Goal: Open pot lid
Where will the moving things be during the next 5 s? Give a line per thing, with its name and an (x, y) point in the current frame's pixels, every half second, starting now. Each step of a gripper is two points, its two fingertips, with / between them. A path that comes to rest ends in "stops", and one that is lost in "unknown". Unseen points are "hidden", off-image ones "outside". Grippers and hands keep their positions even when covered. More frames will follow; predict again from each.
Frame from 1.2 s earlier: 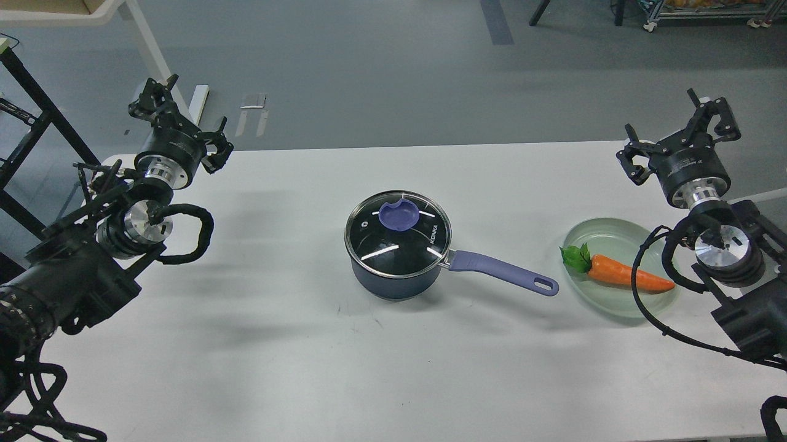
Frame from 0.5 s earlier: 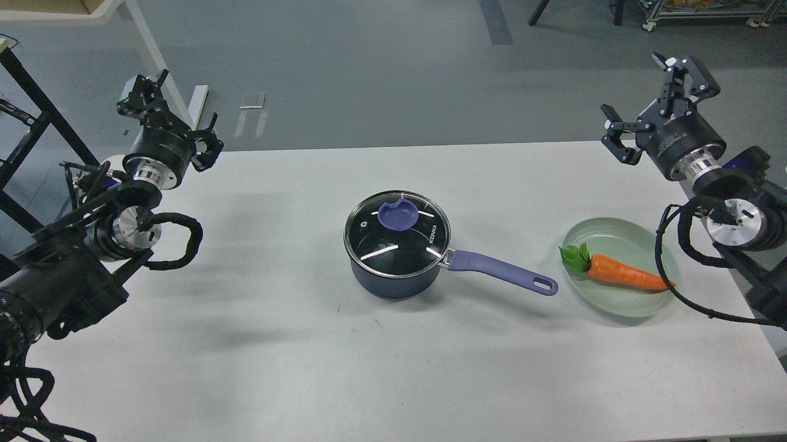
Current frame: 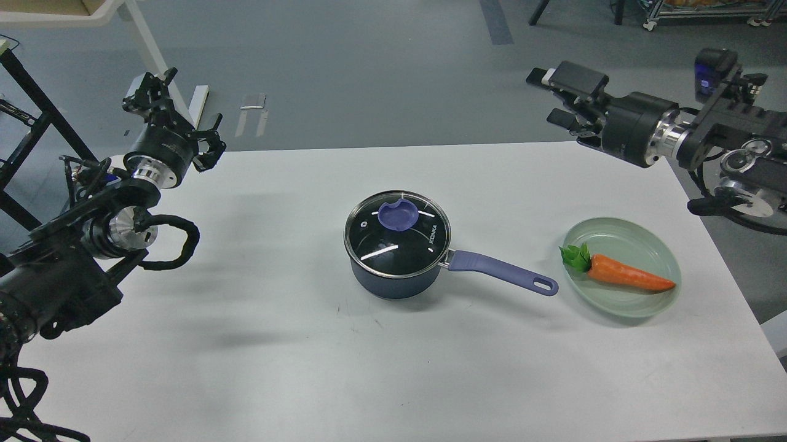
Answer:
glass lid with purple knob: (397, 233) (397, 233) (397, 233) (399, 231) (402, 225) (399, 224) (394, 227) (387, 230) (381, 233) (368, 222) (303, 204)
blue saucepan with purple handle: (411, 248) (411, 248) (411, 248) (412, 246) (414, 242) (412, 240) (408, 243) (401, 245) (395, 248) stops
robot's left gripper: (170, 72)/(212, 113) (162, 66)/(206, 108) (150, 64)/(194, 106) (151, 64)/(195, 106) (199, 28)/(231, 78) (383, 54)/(367, 87) (431, 206)/(400, 173) (423, 224)/(393, 190) (402, 235)/(376, 203) (398, 225)/(387, 212) (310, 157)/(297, 146)
robot's right gripper: (531, 75)/(549, 112) (469, 223)/(501, 196) (488, 279)/(505, 255) (485, 281)/(494, 268) (484, 276)/(490, 267) (482, 276)/(487, 269) (476, 278)/(482, 270) (468, 282)/(473, 274) stops

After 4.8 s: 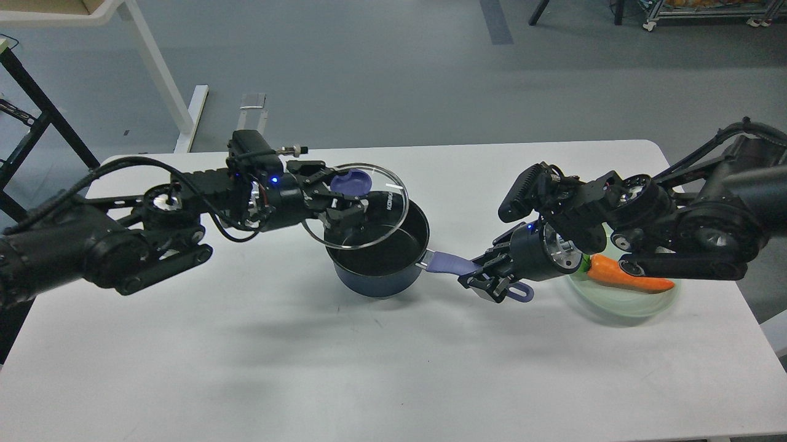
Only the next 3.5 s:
glass lid with purple knob: (355, 206) (214, 199) (203, 234) (205, 239) stops
robot's left gripper: (367, 185)/(355, 173) (231, 181)/(216, 172) (217, 218)/(201, 210) (224, 227)/(194, 214) (223, 219)/(184, 204) (183, 109)/(150, 129) (164, 52)/(174, 99) (209, 47)/(240, 93)
robot's right gripper: (464, 280)/(470, 271) (464, 277)/(470, 269) (465, 279)/(471, 271) (465, 279)/(471, 270) (463, 285)/(475, 266) (456, 266)/(484, 233) (518, 68)/(547, 88) (622, 29)/(594, 83)

